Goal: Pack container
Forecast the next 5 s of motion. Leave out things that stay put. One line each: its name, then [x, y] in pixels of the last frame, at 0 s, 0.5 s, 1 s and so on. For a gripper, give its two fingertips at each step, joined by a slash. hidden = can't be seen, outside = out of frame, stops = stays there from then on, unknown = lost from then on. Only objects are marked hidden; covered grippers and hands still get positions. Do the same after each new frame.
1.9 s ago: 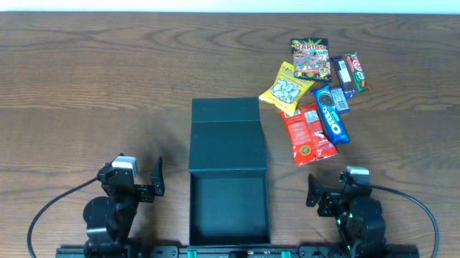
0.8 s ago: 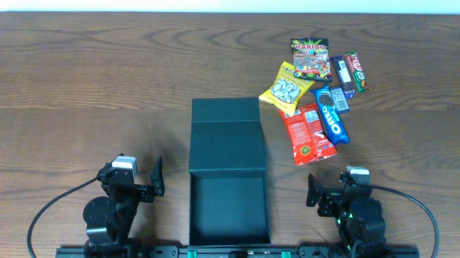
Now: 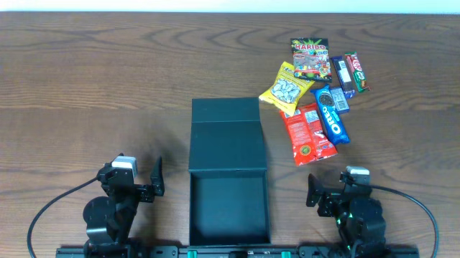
dark green box with hinged lid: [229, 172] [229, 172] [229, 172] [229, 172] [229, 172] [231, 170] [214, 146] [218, 118] [224, 105] [226, 99] [226, 99]
robot's left gripper: [123, 156]/[159, 160] [129, 151]/[164, 156] [161, 124]/[200, 133] [177, 175]/[215, 178] [170, 195]/[206, 194] [196, 189]/[197, 189] [182, 169]/[183, 169] [183, 131]/[183, 131] [192, 106]/[193, 106] [194, 108]/[195, 108] [180, 106]/[211, 105]

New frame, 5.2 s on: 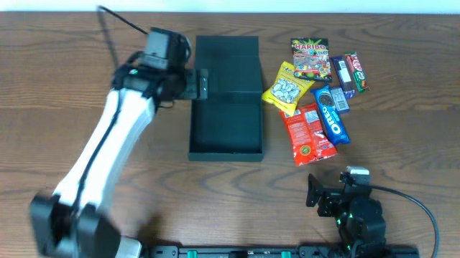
Haribo candy bag: [311, 59] [311, 59] [311, 59] [311, 59] [311, 59] [311, 59] [311, 59] [311, 59] [311, 58] [307, 47] [262, 87]
robot's left gripper: [175, 84]/[209, 85] [160, 93]/[198, 96] [162, 78]/[200, 84] [155, 65]/[191, 69] [155, 67]/[191, 70] [155, 67]/[191, 70] [155, 67]/[191, 70] [155, 67]/[191, 70] [150, 66]/[186, 68] [122, 66]/[159, 64] [100, 87]/[136, 81]
robot's right gripper: [311, 176]/[345, 177] [299, 163]/[317, 168] [310, 131]/[322, 138] [305, 29]/[338, 39] [295, 41]/[324, 46] [283, 50]/[310, 49] [289, 59]/[313, 57] [298, 59]/[305, 58] [302, 57]/[302, 57] outside [248, 73]/[248, 73]

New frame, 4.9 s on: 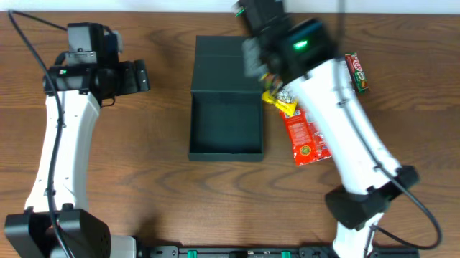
Haribo candy bag: [274, 75] [216, 133] hidden [214, 128] stops
yellow candy bag: [288, 88] [288, 88] [288, 88] [288, 88] [288, 88] [288, 88] [288, 88] [286, 87] [285, 85] [285, 84] [270, 72]
robot's left gripper: [109, 80]/[145, 76] [58, 98]/[93, 83] [59, 97]/[94, 82] [59, 97]/[94, 82] [77, 90]/[111, 79] [140, 86]/[170, 86] [145, 79]/[174, 78] [145, 74]/[174, 74] [144, 73]/[174, 74] [144, 73]/[174, 74] [133, 73]/[163, 73]
robot's right gripper: [268, 52]/[268, 52] [212, 116]/[212, 116] [209, 111]/[209, 111] [193, 120]/[221, 111] [239, 79]/[257, 77] [289, 73]/[306, 80] [287, 90]/[302, 101] [280, 87]/[292, 99] [282, 93]/[287, 97] [285, 93]/[285, 93] [274, 78]/[274, 78]

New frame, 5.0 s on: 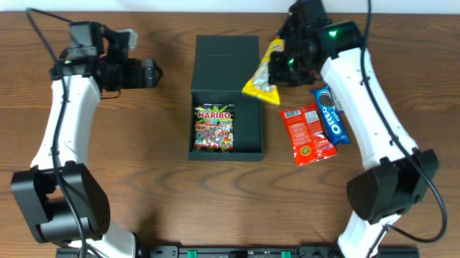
yellow candy bag: [270, 72] [234, 103] [220, 121] [217, 122] [213, 122] stops
robot's left gripper: [133, 73]/[163, 73] [109, 77]/[138, 73] [109, 78]/[139, 74] [110, 80]/[139, 75] [118, 84]/[138, 80] [179, 121]/[180, 121] [187, 123]/[188, 123] stops
robot's right gripper: [274, 78]/[274, 78] [237, 111]/[237, 111] [214, 131]/[214, 131] [201, 133]/[225, 127] [232, 114]/[232, 114] [240, 125]/[240, 125] [227, 137]/[227, 137] [219, 136]/[219, 136] [223, 143]/[223, 143] [251, 104]/[251, 104] [317, 112]/[323, 112]

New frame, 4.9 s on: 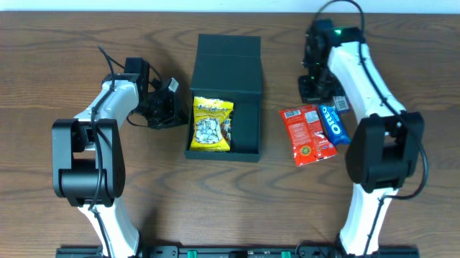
red snack bag: [308, 134] [308, 134] [308, 133] [273, 103] [242, 84] [228, 112] [222, 123] [222, 123] [212, 123] [206, 124] [207, 124]
robot's left gripper: [188, 122]/[189, 122] [189, 121]/[189, 121] [189, 120]/[189, 120] [189, 120]/[189, 119] [189, 119]/[189, 119] [168, 106]/[168, 106] [168, 106]/[169, 105] [177, 109]/[178, 109] [187, 113]/[187, 113] stops
robot's right gripper: [313, 105]/[314, 105] [314, 127]/[323, 126] [313, 123]/[313, 123] [289, 73]/[289, 73] [238, 72]/[238, 72] [213, 97]/[213, 97] [213, 106]/[213, 106] [252, 113]/[252, 113] [233, 117]/[233, 117] [228, 124]/[228, 124] [235, 126]/[235, 126]

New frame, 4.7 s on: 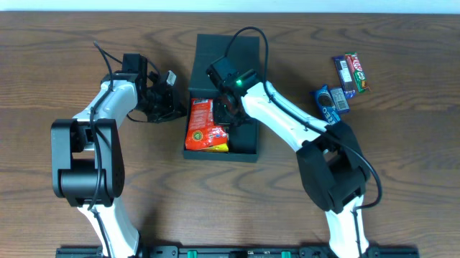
blue Oreo pack: [331, 117] [331, 117] [331, 117] [331, 117] [330, 117] [327, 117] [322, 112] [301, 99] [247, 110] [238, 122] [236, 125]
robot's right gripper: [226, 123]/[226, 123] [250, 113]/[250, 113] [309, 74]/[346, 72] [323, 100]/[348, 100] [315, 115]/[339, 114] [314, 115]/[332, 115] [316, 114]/[328, 114] [299, 85]/[310, 85] [236, 108]/[249, 110] [231, 118]/[243, 120] [230, 116]/[242, 117]

